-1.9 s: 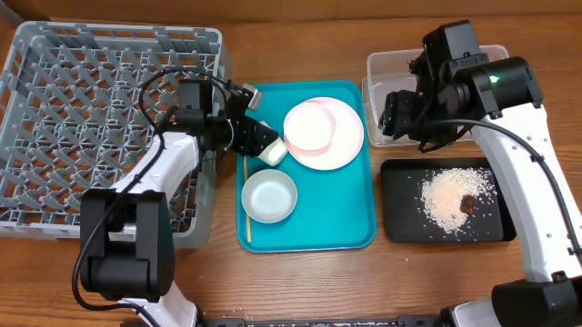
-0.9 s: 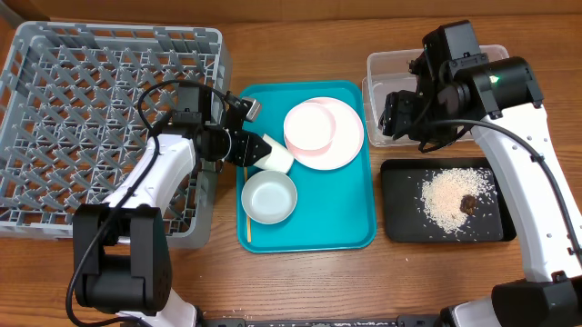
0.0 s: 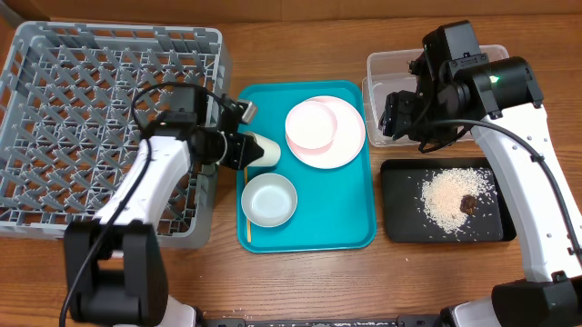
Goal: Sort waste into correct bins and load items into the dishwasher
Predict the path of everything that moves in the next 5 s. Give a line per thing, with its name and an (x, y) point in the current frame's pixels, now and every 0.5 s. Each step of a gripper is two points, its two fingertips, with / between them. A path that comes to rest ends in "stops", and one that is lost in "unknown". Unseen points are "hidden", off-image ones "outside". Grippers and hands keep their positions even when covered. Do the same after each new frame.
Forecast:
white cup: (262, 150) (213, 117) (181, 124) (168, 139) (156, 145) (147, 149) (139, 152) (134, 154) stops
robot's left gripper: (261, 152)/(261, 152) (206, 119)/(206, 119) (167, 124)/(167, 124) (151, 140)/(151, 139) (143, 158)/(142, 146) (132, 164)/(132, 151) (108, 175)/(106, 161) (119, 158)/(128, 147) (180, 183)/(204, 178) (248, 184)/(276, 193) (282, 202)/(301, 208)
robot's right gripper: (381, 127)/(413, 133) (382, 130)/(414, 135) (382, 130)/(414, 136) (382, 131)/(414, 137) (382, 131)/(414, 137) (382, 132)/(414, 138) (382, 132)/(414, 138) (383, 133)/(415, 139) (388, 133)/(433, 139) (413, 136)/(465, 147) (445, 135)/(496, 155)

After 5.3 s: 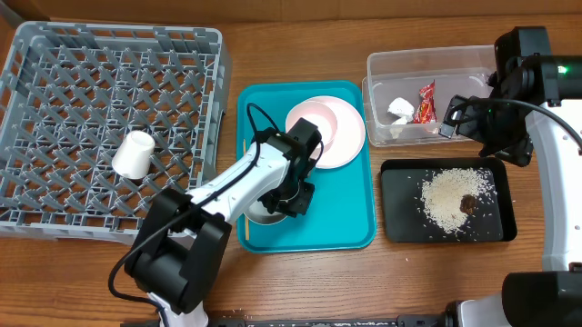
light grey bowl: (267, 198) (266, 167) (212, 109) (181, 83) (170, 85) (157, 100) (155, 106) stops
small pink bowl: (311, 126) (311, 126) (311, 126) (311, 126) (311, 126) (311, 126) (311, 126) (311, 126) (311, 126) (303, 130) (270, 79)
pale pink plate: (326, 133) (326, 133) (326, 133) (326, 133) (326, 133) (326, 133) (326, 133) (326, 133) (326, 133) (313, 131) (311, 131)
robot's left gripper: (289, 212)/(292, 213) (290, 168)/(290, 168) (216, 98)/(216, 98) (191, 86)/(191, 86) (165, 91)/(167, 90) (128, 112)/(136, 96) (158, 91)/(184, 87) (293, 104)/(329, 127) (313, 134)/(332, 145) (320, 147)/(321, 147) (301, 88)/(301, 88)

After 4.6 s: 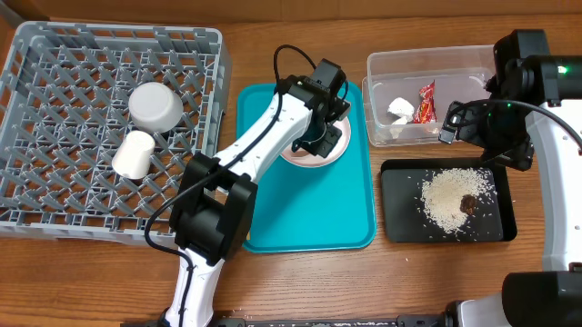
small pink bowl: (301, 131) (263, 66) (206, 51) (205, 66) (185, 86) stops
pale pink plate: (311, 131) (311, 131) (311, 131) (311, 131) (311, 131) (311, 131) (311, 131) (311, 131) (310, 132) (289, 146) (252, 106)
robot's left gripper: (319, 148)/(319, 148) (281, 69)/(281, 69) (204, 49)/(204, 49) (190, 58)/(190, 58) (147, 96)/(145, 74) (139, 71)/(162, 61) (256, 95)/(300, 108) (305, 144)/(342, 166) (311, 164)/(329, 175) (316, 172)/(316, 172) (300, 109)/(300, 109)

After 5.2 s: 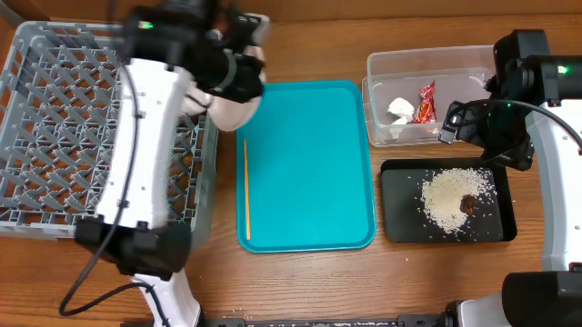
pale pink plate: (236, 84) (207, 74) (215, 88) (210, 96) (206, 103) (194, 126) (198, 131) stops
robot's left gripper: (261, 91)/(262, 91) (218, 77)/(218, 77) (221, 91)/(221, 91) (223, 114)/(223, 114) (215, 112)/(215, 112) (182, 119)/(194, 110) (167, 117)/(193, 106) (198, 151)/(250, 141) (238, 186)/(285, 175) (239, 207)/(277, 196) (241, 203)/(277, 193)

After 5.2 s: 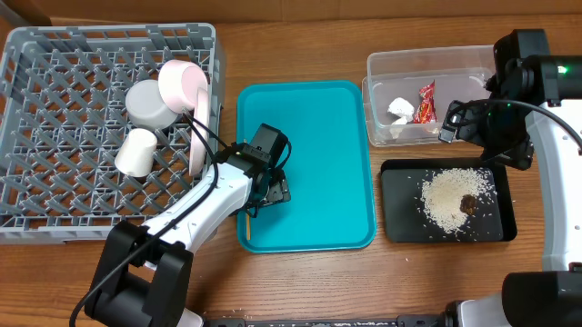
wooden chopstick: (246, 190) (251, 181) (257, 173) (263, 164) (188, 156) (164, 158) (157, 164) (169, 174) stops
robot's left gripper: (240, 204)/(276, 194) (244, 207)/(279, 200) (262, 204)/(263, 204) (264, 178)/(264, 178) (192, 168)/(192, 168) (165, 173)/(165, 173) (150, 177)/(160, 175) (149, 178)/(166, 175) (150, 156)/(197, 143) (137, 183)/(191, 169) (135, 220)/(191, 211)
robot's right gripper: (444, 141)/(496, 159) (444, 141)/(496, 160) (444, 142)/(496, 160) (444, 142)/(496, 161) (444, 143)/(496, 161) (444, 143)/(496, 162) (444, 144)/(496, 162) (444, 144)/(496, 162) (418, 112)/(465, 124) (414, 119)/(462, 129) (436, 166)/(489, 171)

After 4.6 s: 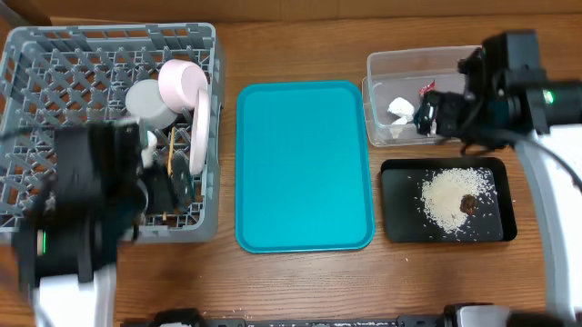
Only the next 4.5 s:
robot's left gripper: (133, 187)/(188, 175) (139, 229)/(194, 220) (144, 248)/(198, 237) (144, 248)/(198, 237) (144, 248)/(198, 237) (144, 248)/(198, 238) (145, 249)/(198, 238) (145, 249)/(198, 238) (145, 249)/(198, 238) (139, 236)/(193, 224)
robot's right gripper: (417, 122)/(466, 131) (437, 172)/(490, 178) (437, 175)/(490, 180) (437, 175)/(490, 180) (438, 174)/(491, 180) (450, 170)/(507, 170) (430, 179)/(480, 172) (417, 186)/(463, 182) stops

